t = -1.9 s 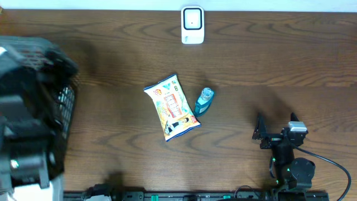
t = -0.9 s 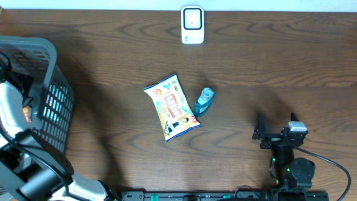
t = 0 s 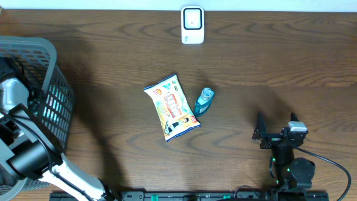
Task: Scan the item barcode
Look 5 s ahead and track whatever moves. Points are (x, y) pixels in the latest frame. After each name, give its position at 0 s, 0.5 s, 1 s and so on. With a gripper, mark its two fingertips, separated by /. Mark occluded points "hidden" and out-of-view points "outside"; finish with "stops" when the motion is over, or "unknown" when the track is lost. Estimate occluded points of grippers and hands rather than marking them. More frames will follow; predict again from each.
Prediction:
teal mouthwash bottle: (204, 102) (204, 102) (204, 102) (204, 102) (204, 102) (204, 102) hidden hidden (199, 98) (193, 97) (186, 97)
small orange packet: hidden hidden hidden hidden (147, 54) (223, 86) (234, 104) (230, 104) hidden hidden hidden
robot's left gripper: (21, 114)/(29, 102) (20, 116)/(21, 115) outside (28, 59)/(29, 57) (157, 56)/(159, 56) (229, 97)/(231, 98) (229, 116)/(230, 117) (221, 115)/(222, 116) (214, 117)/(215, 118) (215, 109)/(216, 110) (213, 97)/(223, 103)

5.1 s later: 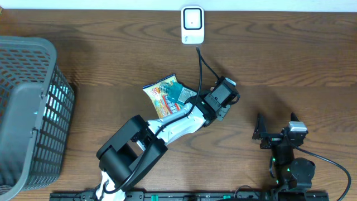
mint green wipes pack: (46, 109) (46, 109) hidden hidden (46, 109) (46, 109) (46, 109) (40, 109) (12, 96) (57, 77) (123, 68)
robot's left gripper: (213, 97)/(223, 103) (186, 67)/(214, 77) (55, 59)/(90, 42) (3, 111)/(4, 77) (33, 123)/(31, 95) (45, 129)/(49, 103) (46, 122)/(51, 105) (49, 111)/(50, 109) (4, 111)/(4, 109) (7, 80)/(7, 78) (118, 72)/(120, 73)

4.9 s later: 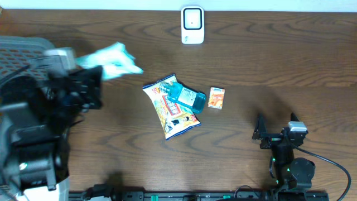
teal mouthwash bottle: (185, 97) (185, 97) (185, 97) (181, 95) (177, 94) stops
small orange packet: (216, 98) (216, 98) (216, 98) (210, 91) (204, 85) (201, 83) stops
mint green wipes pack: (108, 61) (184, 96) (220, 118) (223, 104) (221, 100) stops
robot's left gripper: (101, 68)/(103, 68) (176, 93)/(178, 93) (211, 115)/(212, 116) (219, 102)/(220, 103) (208, 92)/(214, 94) (196, 73)/(221, 81) (155, 36)/(193, 45) (126, 19)/(164, 28) (94, 19)/(135, 23) (2, 61)/(62, 50) outside/(43, 104)

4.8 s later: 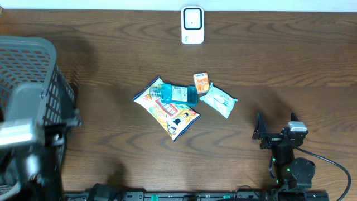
robot's left gripper: outside/(59, 77) outside/(22, 156) outside outside outside outside/(40, 162) (55, 119)/(96, 118) (94, 108)/(125, 113) (95, 114)/(122, 112) (95, 117)/(120, 112) (96, 118)/(121, 113)
robot's right gripper: (259, 113)/(289, 113) (259, 113)/(289, 113) (259, 113)/(289, 113) (256, 113)/(283, 113) (234, 128)/(245, 122) (227, 139)/(236, 129) (226, 145)/(236, 128) (237, 116)/(257, 111) (213, 106)/(241, 101) (206, 100)/(235, 93) (195, 99)/(222, 88)

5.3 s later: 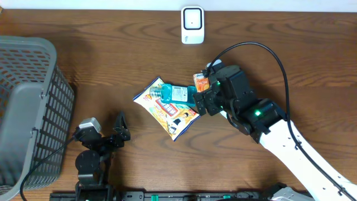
teal mouthwash bottle: (175, 94) (175, 94) (175, 94) (175, 94) (175, 94) (175, 94) (175, 94) (177, 94) (179, 97) (179, 92) (177, 82)
robot's right gripper: (193, 96)/(220, 84) (196, 93)/(223, 87) (196, 96)/(223, 92) (183, 96)/(197, 86) (162, 94)/(176, 71) (157, 102)/(164, 80) (148, 101)/(153, 81) (152, 99)/(156, 86) (155, 92)/(157, 87) (154, 81)/(157, 76) (161, 64)/(166, 60)

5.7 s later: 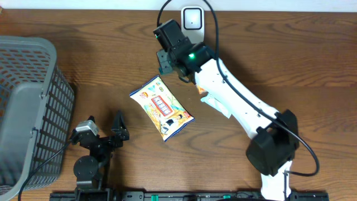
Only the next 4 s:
teal mouthwash bottle: (174, 67) (166, 61) (166, 61) (166, 61) (165, 62) (165, 64) (171, 72) (181, 88) (181, 88)
robot's right gripper: (166, 55)/(173, 52) (169, 50)/(184, 47) (154, 62)/(177, 47) (162, 72)/(180, 57) (163, 76)/(179, 61) (162, 70)/(173, 62) (174, 86)/(185, 78) (189, 89)/(202, 82) (178, 94)/(200, 82)

